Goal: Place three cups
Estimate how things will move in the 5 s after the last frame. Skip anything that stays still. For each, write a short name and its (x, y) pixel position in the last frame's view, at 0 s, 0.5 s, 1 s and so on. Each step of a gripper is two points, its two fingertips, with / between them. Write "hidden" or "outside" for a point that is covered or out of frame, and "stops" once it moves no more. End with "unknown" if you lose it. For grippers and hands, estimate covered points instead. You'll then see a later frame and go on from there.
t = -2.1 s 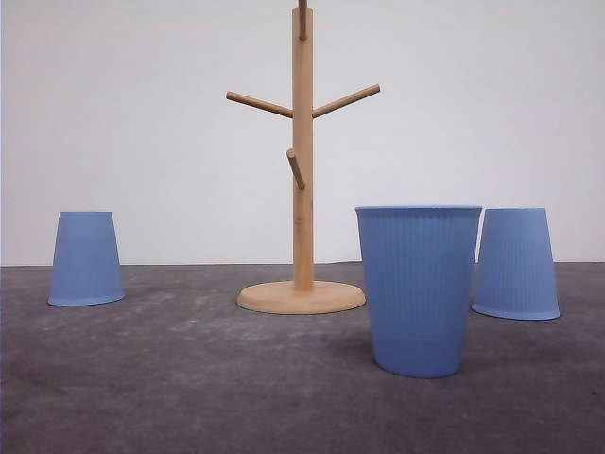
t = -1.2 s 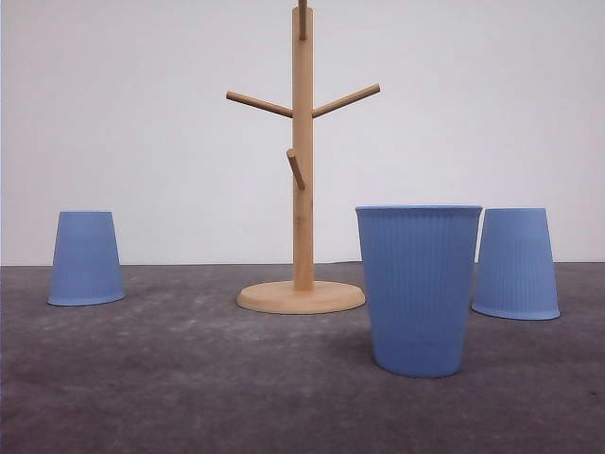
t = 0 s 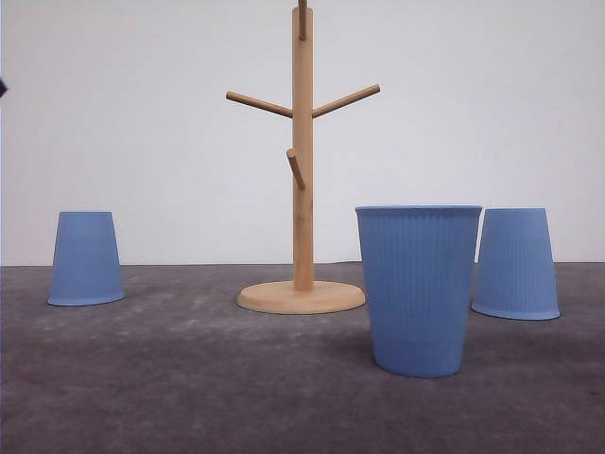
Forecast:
blue ribbed cup: (86, 259) (86, 259) (86, 259) (86, 259) (89, 258) (103, 215) (136, 131) (180, 86) (228, 97) (241, 114) (242, 125)
left gripper: (0, 109)/(5, 92) (0, 99)/(26, 88) (32, 153)/(101, 147) (51, 213)/(122, 207) (58, 234)/(121, 228) (71, 196)/(120, 184) (101, 124)/(140, 94) (148, 91)/(172, 46) (196, 103)/(222, 57) (200, 116)/(230, 71) (200, 121)/(234, 69)

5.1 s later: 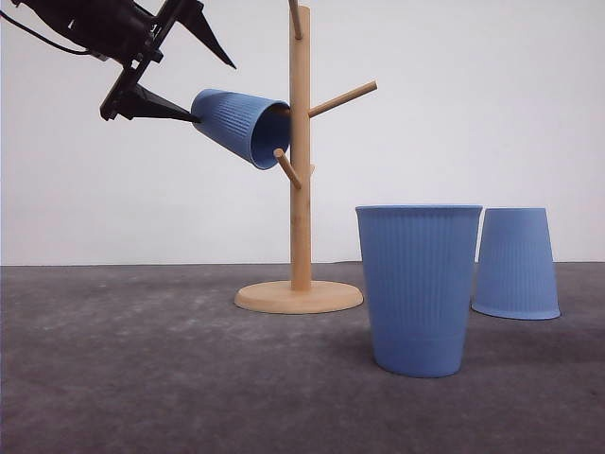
blue ribbed cup: (515, 265) (515, 265) (515, 265) (515, 265) (515, 265) (512, 249) (498, 167) (460, 64) (407, 65) (376, 86) (366, 94)
left gripper: (200, 121)/(235, 68) (131, 107)/(175, 70) (60, 107)/(114, 82) (30, 134)/(88, 109) (30, 137)/(88, 113) (30, 137)/(88, 113) (30, 137)/(88, 113) (32, 134)/(90, 110) stops
right gripper: outside outside outside outside (498, 185)/(582, 195) (479, 242)/(551, 243) (469, 161)/(535, 164) (440, 39)/(484, 83) (391, 36)/(425, 91) (361, 59)/(394, 113) (350, 69)/(385, 121)

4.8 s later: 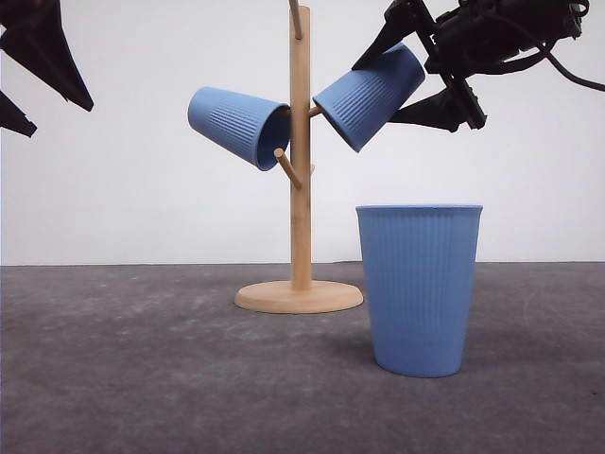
blue ribbed cup: (369, 95) (363, 94) (362, 113) stops
blue ribbed cup: (419, 288) (419, 288) (419, 288) (419, 288) (419, 288) (419, 288) (419, 288) (433, 281) (419, 78) (298, 0) hidden
left gripper: (33, 132)/(91, 109) (33, 132)/(91, 109) (33, 132)/(91, 109) (33, 132)/(91, 109) (32, 134)/(90, 110) (31, 135)/(89, 111) (30, 136)/(89, 113) (30, 136)/(89, 113) (71, 118)/(119, 26) (142, 0)/(155, 0) (203, 0)/(213, 0)
right gripper: (353, 69)/(388, 121) (346, 68)/(382, 122) (341, 70)/(387, 132) (366, 51)/(413, 119) (390, 103)/(451, 155) (414, 156)/(489, 191) (436, 218)/(513, 236) (480, 241)/(493, 245) (456, 83)/(473, 96) (388, 0)/(402, 0) outside

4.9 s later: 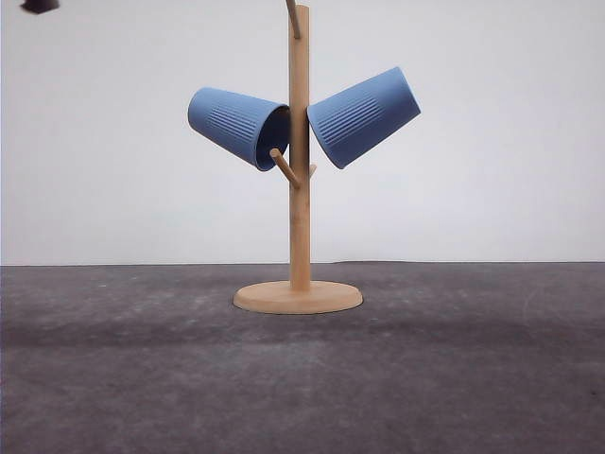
blue ribbed cup: hidden hidden hidden hidden hidden hidden (144, 80) (138, 123) (191, 140) (235, 142) (249, 166)
left gripper: (203, 0)/(213, 0) outside outside outside outside outside (81, 104)/(125, 23) (67, 131)/(136, 85) (130, 147)/(201, 112) (181, 145)/(247, 119) (200, 168)/(264, 148)

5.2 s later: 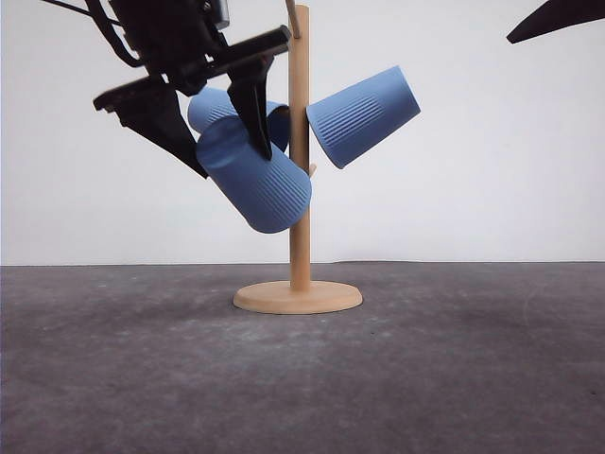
blue ribbed cup: (254, 174) (260, 174) (265, 183) (282, 188) stops
left gripper: (206, 176)/(269, 158) (214, 178)/(276, 160) (218, 185)/(280, 169) (206, 188)/(292, 166) (158, 101)/(247, 61) (0, 71)/(60, 37) (0, 151)/(21, 126) outside outside outside outside
right gripper: (492, 0)/(509, 41) (492, 0)/(509, 41) (490, 0)/(507, 39) (490, 0)/(507, 39) (490, 0)/(507, 39) (544, 14)/(593, 43) (594, 87)/(603, 109) outside outside outside outside

